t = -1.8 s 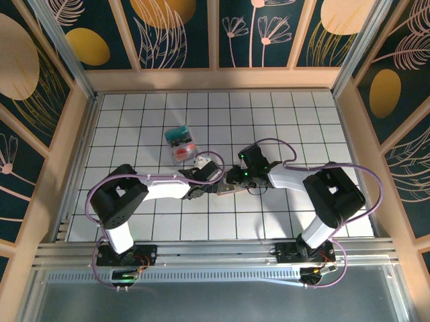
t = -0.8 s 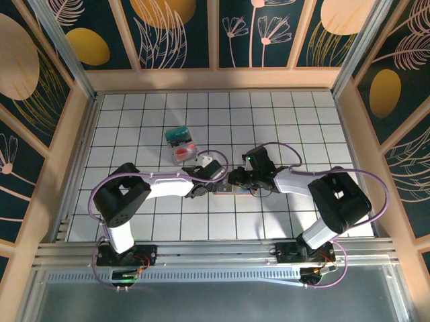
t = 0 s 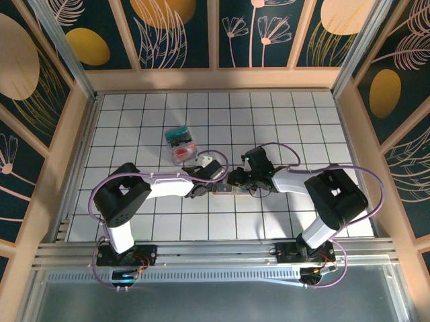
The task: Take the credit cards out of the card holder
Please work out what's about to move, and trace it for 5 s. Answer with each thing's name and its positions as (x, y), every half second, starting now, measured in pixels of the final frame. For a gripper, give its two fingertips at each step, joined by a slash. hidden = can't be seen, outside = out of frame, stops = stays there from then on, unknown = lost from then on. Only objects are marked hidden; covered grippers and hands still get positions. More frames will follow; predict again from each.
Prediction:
black credit card: (224, 182) (224, 182) (224, 181) (224, 181) (224, 181) (226, 180) (230, 179) (235, 174) (241, 168) (239, 157) (234, 149)
robot's left gripper: (189, 173)/(211, 177) (189, 173)/(211, 177) (189, 174)/(211, 177) (190, 174)/(211, 177) (190, 174)/(211, 177) (190, 173)/(211, 177) (190, 173)/(211, 177) (190, 173)/(211, 177) (192, 163)/(215, 165) (200, 151)/(220, 150) (218, 148)/(229, 149)
robot's right gripper: (228, 179)/(233, 181) (229, 179)/(233, 180) (229, 177)/(232, 178) (227, 180)/(230, 181) (227, 178)/(230, 180) (231, 175)/(233, 176) (235, 176)/(235, 176) (244, 175)/(244, 175) (248, 168)/(248, 168) (245, 155)/(245, 155) (241, 148)/(241, 148)

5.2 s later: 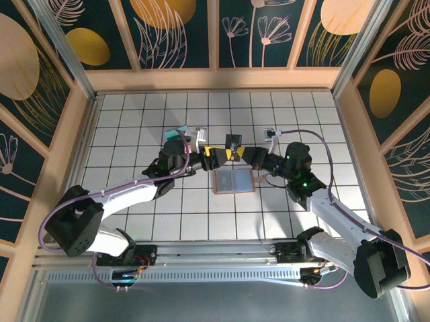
black credit card: (233, 148) (221, 140) (209, 132) (197, 129) (183, 135) (180, 139) stops
robot's left gripper: (222, 149)/(230, 150) (228, 147)/(230, 148) (227, 139)/(227, 139) (188, 128)/(188, 128) (178, 133)/(178, 133) (177, 138)/(177, 138) (179, 138)/(179, 139) (179, 134)/(180, 138) (171, 115)/(178, 121) (145, 119)/(170, 119) (141, 139)/(163, 132)
robot's right gripper: (240, 147)/(240, 147) (238, 147)/(238, 147) (236, 148)/(242, 148) (243, 146)/(256, 148) (245, 148)/(260, 152) (247, 149)/(262, 153) (246, 149)/(262, 153) (240, 153)/(256, 156) (227, 164)/(236, 164) (221, 179)/(231, 177) (217, 182)/(229, 180)

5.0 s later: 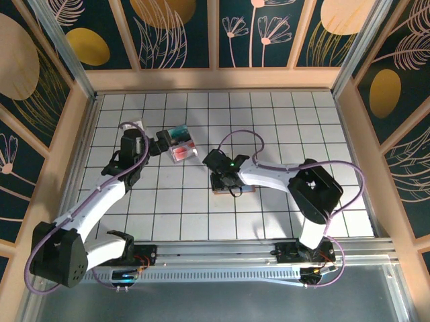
robot's left gripper: (141, 139)/(163, 132) (139, 136)/(161, 128) (138, 135)/(160, 127) (138, 135)/(160, 127) (137, 134)/(159, 126) (148, 138)/(172, 133) (173, 152)/(198, 154) (185, 166)/(209, 168) (189, 176)/(211, 177) (190, 179)/(212, 181) (190, 179)/(212, 181)
robot's right gripper: (217, 182)/(229, 180) (218, 184)/(227, 181) (218, 183)/(226, 181) (222, 181)/(232, 179) (233, 178)/(243, 177) (245, 179)/(254, 179) (250, 180)/(257, 180) (250, 173)/(257, 174) (237, 169)/(242, 169) (229, 172)/(233, 173) (228, 176)/(233, 177)

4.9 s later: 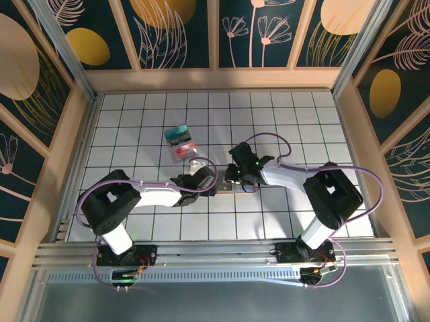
black VIP credit card: (224, 181) (224, 181) (224, 181) (224, 181) (224, 181) (224, 180) (224, 180) (225, 180) (228, 179) (231, 178) (238, 177)
robot's right gripper: (228, 175)/(233, 176) (228, 177)/(233, 177) (227, 176)/(232, 177) (226, 175)/(231, 176) (227, 177)/(232, 178) (228, 174)/(232, 175) (226, 176)/(230, 178) (226, 176)/(229, 177) (231, 171)/(233, 173) (236, 174)/(236, 174) (243, 173)/(243, 173)

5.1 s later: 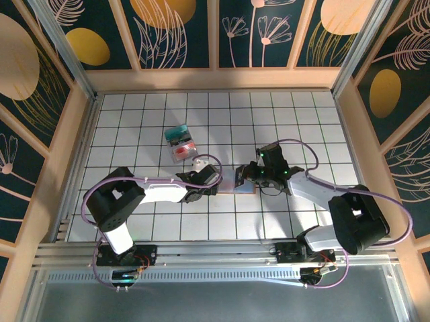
black VIP credit card: (239, 176) (245, 168) (239, 160) (234, 153) (231, 151) (230, 151) (231, 150) (223, 147) (203, 140) (186, 136) (180, 138)
robot's left gripper: (190, 178)/(212, 180) (189, 166)/(213, 165) (197, 156)/(216, 154) (213, 151)/(226, 151) (221, 152)/(230, 152) (222, 154)/(230, 154) (226, 154)/(229, 154) (227, 151)/(227, 151) (205, 145)/(205, 145) (182, 133)/(182, 133) (176, 135)/(176, 135)
robot's right gripper: (244, 172)/(244, 172) (249, 164)/(249, 164) (244, 152)/(244, 152) (238, 147)/(238, 147) (237, 148)/(237, 148) (237, 148)/(237, 148) (236, 148)/(236, 148) (237, 148)/(240, 149) (239, 152)/(246, 154) (239, 151)/(251, 155) (240, 149)/(253, 154)

